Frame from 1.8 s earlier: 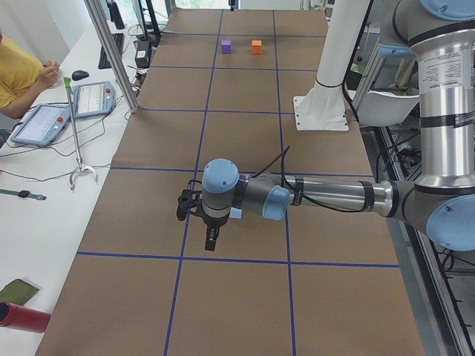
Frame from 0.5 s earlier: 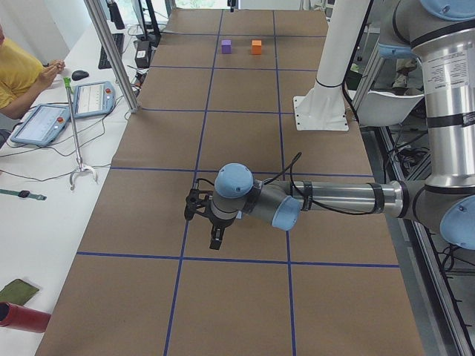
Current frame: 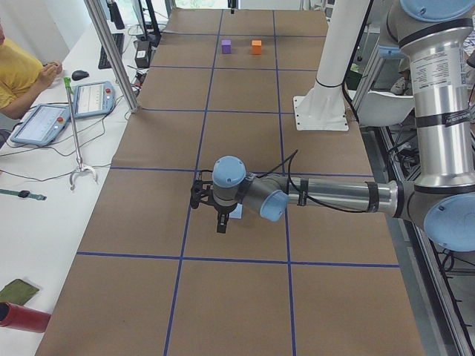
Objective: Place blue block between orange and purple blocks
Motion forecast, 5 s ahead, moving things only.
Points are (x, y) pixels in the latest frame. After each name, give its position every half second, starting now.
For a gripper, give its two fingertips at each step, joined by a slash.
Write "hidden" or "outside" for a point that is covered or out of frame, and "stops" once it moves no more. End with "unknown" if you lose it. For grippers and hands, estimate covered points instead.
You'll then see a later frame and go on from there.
light blue block: (235, 208) (235, 208) (235, 208) (234, 196) (232, 171) (230, 147) (235, 109) (239, 93) stops
robot's left gripper: (222, 228)/(226, 204) (228, 217)/(230, 196) (228, 215)/(231, 196) (234, 215)/(237, 196) (233, 217)/(236, 200) (229, 165)/(229, 154) (238, 112)/(236, 103) (238, 95)/(236, 87) (241, 96)/(240, 88) (237, 91)/(236, 79) (236, 102)/(236, 89)
robot's right gripper: (233, 12)/(230, 6) (233, 14)/(230, 8) (234, 14)/(230, 9) (234, 15)/(231, 10) (234, 16)/(231, 11) (235, 16)/(231, 11) (235, 16)/(231, 11) (235, 17)/(231, 12) (237, 17)/(233, 13) (237, 19)/(233, 16) (234, 35)/(233, 33)

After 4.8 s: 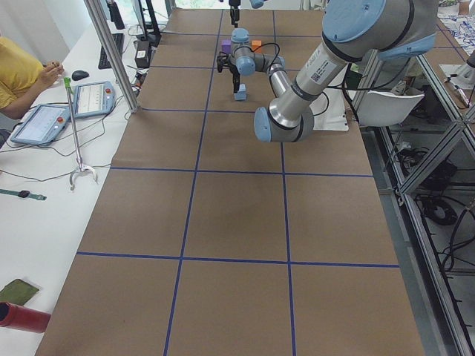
light blue block: (240, 92) hidden hidden hidden hidden hidden hidden hidden (232, 59) (236, 51) (240, 41)
robot's left gripper: (236, 93)/(235, 81) (238, 115)/(239, 101) (236, 128)/(237, 113) (236, 131)/(237, 116) stops
robot's right gripper: (236, 27)/(233, 24) (233, 50)/(233, 47) (238, 74)/(239, 70) (241, 85)/(242, 79) (244, 90)/(241, 83) (242, 94)/(239, 87) (241, 96)/(237, 88) (237, 96)/(235, 90) (231, 71)/(230, 65) (232, 49)/(232, 44) (240, 39)/(240, 34)

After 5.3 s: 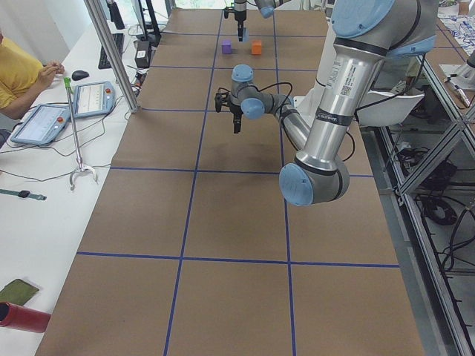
light blue block: (243, 34) (241, 37) (240, 41) (238, 44) stops
robot's right gripper: (241, 39)/(242, 34) (239, 42)/(240, 37) (239, 45)/(239, 40) (237, 48)/(237, 43) (236, 50)/(236, 45) (236, 50)/(236, 45) (237, 50)/(236, 46) (237, 50)/(237, 45) (237, 50)/(237, 43) (237, 46)/(237, 39) (235, 32)/(235, 26)

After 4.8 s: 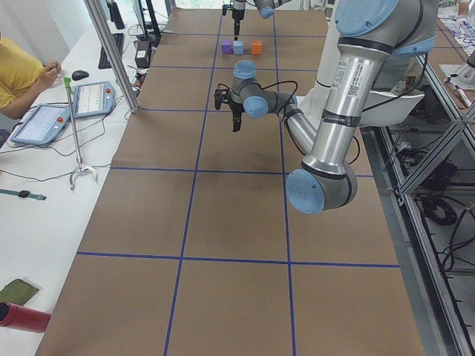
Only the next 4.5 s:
robot's left gripper: (235, 132)/(235, 116) (225, 161)/(229, 144) (209, 208)/(218, 187) (202, 241)/(212, 217) (199, 238)/(208, 212) (203, 241)/(211, 215) (204, 243)/(211, 217) (198, 238)/(206, 213) stops
robot's right gripper: (236, 38)/(236, 32) (235, 22)/(235, 17) (235, 11)/(235, 6) (236, 6)/(234, 1) (236, 9)/(234, 3) stops

